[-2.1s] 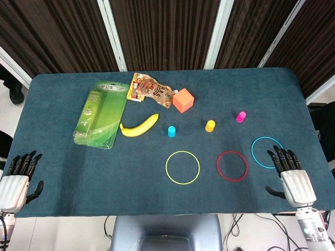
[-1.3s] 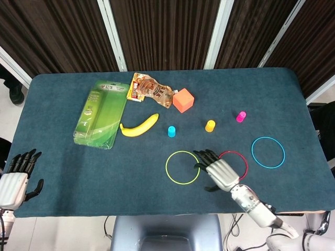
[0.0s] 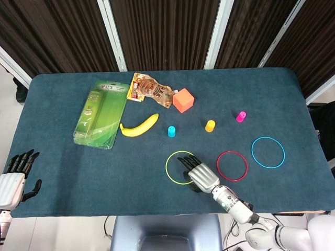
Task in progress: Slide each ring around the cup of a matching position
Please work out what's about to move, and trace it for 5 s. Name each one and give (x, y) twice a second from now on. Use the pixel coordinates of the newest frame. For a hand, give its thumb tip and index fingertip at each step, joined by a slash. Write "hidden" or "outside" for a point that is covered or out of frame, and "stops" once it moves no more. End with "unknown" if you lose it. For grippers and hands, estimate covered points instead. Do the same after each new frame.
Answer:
yellow-green ring: (183, 168) (183, 168) (181, 168) (179, 169) (176, 165) (173, 155) (168, 133) (173, 130) (174, 133) stops
left robot hand: (40, 180)/(39, 153) (39, 181)/(38, 153) (39, 180)/(38, 153) (39, 180)/(38, 153) (38, 180)/(37, 153) (39, 180)/(38, 153) (39, 180)/(39, 153) (39, 180)/(38, 152) (41, 181)/(41, 154) (44, 182)/(45, 155) (45, 182)/(46, 156)
right robot hand: (185, 173)/(178, 158) (184, 173)/(178, 159) (184, 173)/(177, 159) (184, 173)/(177, 158) (182, 169)/(176, 155) (179, 159)/(173, 144) (173, 139)/(168, 123) (178, 136)/(173, 121) (192, 157)/(182, 137) (222, 182)/(215, 168) (231, 171)/(226, 156)

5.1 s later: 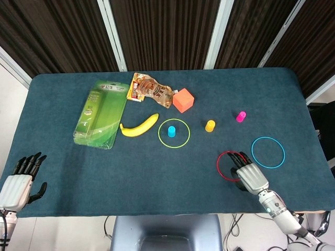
red ring: (232, 166) (232, 166) (232, 166) (231, 166) (229, 164) (224, 158) (215, 143) (209, 126) (212, 127) (212, 131) (212, 131)
left robot hand: (46, 183)/(46, 156) (45, 183)/(46, 156) (45, 183)/(46, 155) (45, 183)/(46, 156) (45, 183)/(45, 155) (45, 183)/(45, 155) (45, 182)/(45, 156) (44, 182)/(45, 155) (46, 181)/(46, 154) (48, 182)/(49, 155) (52, 183)/(54, 157)
right robot hand: (232, 169)/(228, 153) (233, 169)/(228, 154) (233, 170)/(229, 155) (234, 170)/(229, 155) (233, 168)/(229, 153) (231, 162)/(227, 146) (223, 147)/(219, 130) (216, 129)/(212, 113) (222, 135)/(217, 116) (243, 159)/(238, 138) (271, 171)/(270, 161)

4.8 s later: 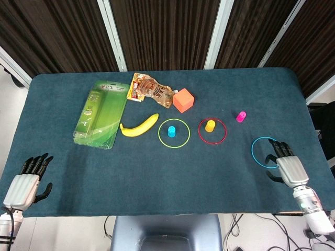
blue ring: (268, 153) (268, 153) (268, 153) (268, 153) (266, 153) (266, 153) (264, 149) (255, 132) (244, 119) (240, 123) (240, 123)
right robot hand: (267, 172)/(266, 161) (277, 169)/(276, 161) (273, 171)/(271, 162) (270, 169)/(269, 163) (269, 167)/(269, 162) (269, 167)/(268, 162) (267, 163)/(266, 158) (258, 148)/(258, 142) (248, 133)/(247, 123) (246, 143)/(242, 122) (247, 156)/(243, 130)

